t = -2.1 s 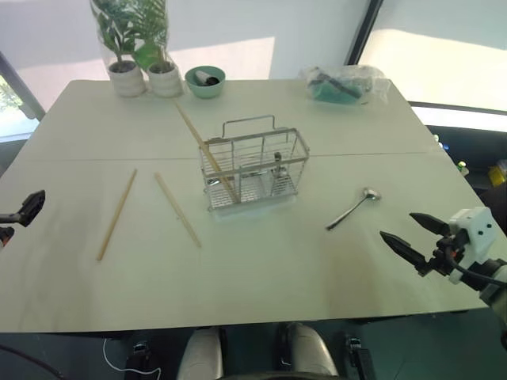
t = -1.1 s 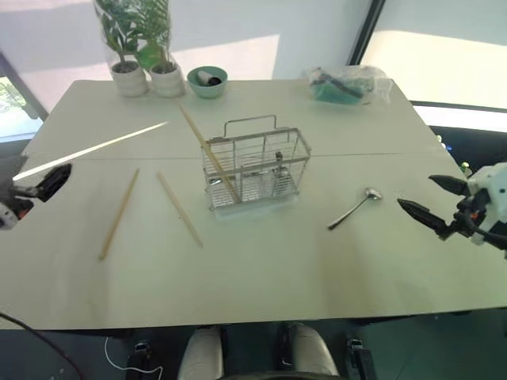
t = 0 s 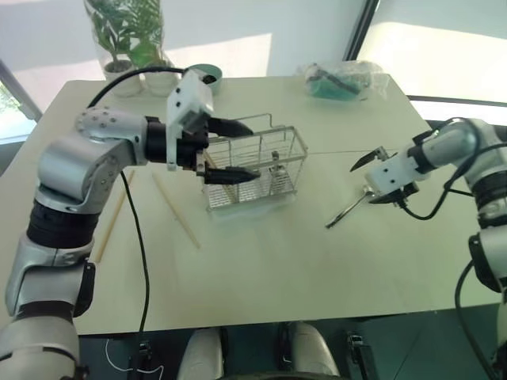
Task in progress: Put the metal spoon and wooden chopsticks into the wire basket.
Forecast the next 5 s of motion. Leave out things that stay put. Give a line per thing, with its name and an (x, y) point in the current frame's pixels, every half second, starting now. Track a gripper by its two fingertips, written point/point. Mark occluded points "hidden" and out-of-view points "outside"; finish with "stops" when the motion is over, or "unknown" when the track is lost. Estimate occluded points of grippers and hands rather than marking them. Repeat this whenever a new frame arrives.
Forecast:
metal spoon: (353, 207) (353, 207) (346, 203) (345, 144) (334, 92) (289, 88) (271, 156) (271, 156) (272, 156) stops
wooden chopstick: (116, 215) (116, 215) (116, 215) (116, 215) (116, 215) (116, 215) (116, 215) (116, 215) (116, 215) (116, 215) (108, 201)
left gripper: (261, 174)/(253, 132) (269, 184)/(263, 141) (273, 185)/(269, 142) (259, 172)/(253, 129) (244, 158)/(235, 117) (226, 145)/(213, 105) (218, 137)/(203, 97) (185, 101)/(162, 66) (123, 130)/(87, 116) (134, 177)/(105, 174) (123, 173)/(102, 170)
right gripper: (368, 202)/(350, 171) (365, 207)/(348, 182) (357, 201)/(353, 196) (351, 151)/(348, 146) (334, 109)/(333, 104) (282, 107)/(286, 99) (276, 123)/(290, 98) (315, 67)/(339, 23) (328, 163)/(331, 119) (311, 200)/(314, 154) (312, 203)/(316, 157)

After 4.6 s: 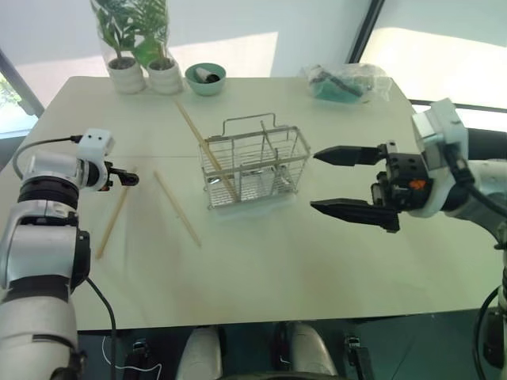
wooden chopstick: (116, 215) (106, 197) (95, 178) (112, 85) (185, 39) (222, 85) (230, 116) (235, 141) stops
wooden chopstick: (177, 210) (177, 210) (177, 210) (177, 210) (177, 210) (177, 210) (177, 210) (177, 210) (177, 210) (177, 210) (143, 123)
left gripper: (137, 180)/(109, 177) (120, 171)/(101, 168) (102, 161)/(93, 159) (109, 75)/(103, 74) (179, 21)/(174, 19) (200, 45)/(190, 39) (144, 29)/(117, 17) (115, 48)/(76, 37) (173, 179)/(147, 184) (167, 185)/(162, 188) outside
right gripper: (310, 203)/(313, 156) (313, 203)/(317, 157) (316, 203)/(320, 159) (318, 204)/(322, 161) (319, 203)/(326, 161) (320, 197)/(330, 156) (318, 192)/(328, 153) (314, 188)/(325, 150) (308, 189)/(318, 150) (311, 188)/(322, 151) (311, 188)/(322, 151)

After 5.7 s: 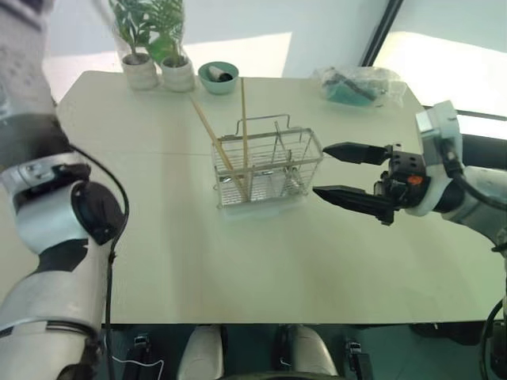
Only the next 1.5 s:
wooden chopstick: (245, 139) (237, 139) (240, 139) (215, 144)
wooden chopstick: (96, 2) (212, 46) (232, 99) (240, 147)
left gripper: outside (216, 0)/(212, 0) (239, 42)/(234, 38) (237, 51)/(204, 36)
right gripper: (312, 188)/(322, 150) (314, 191)/(326, 154) (315, 188)/(327, 151) (318, 179)/(331, 144)

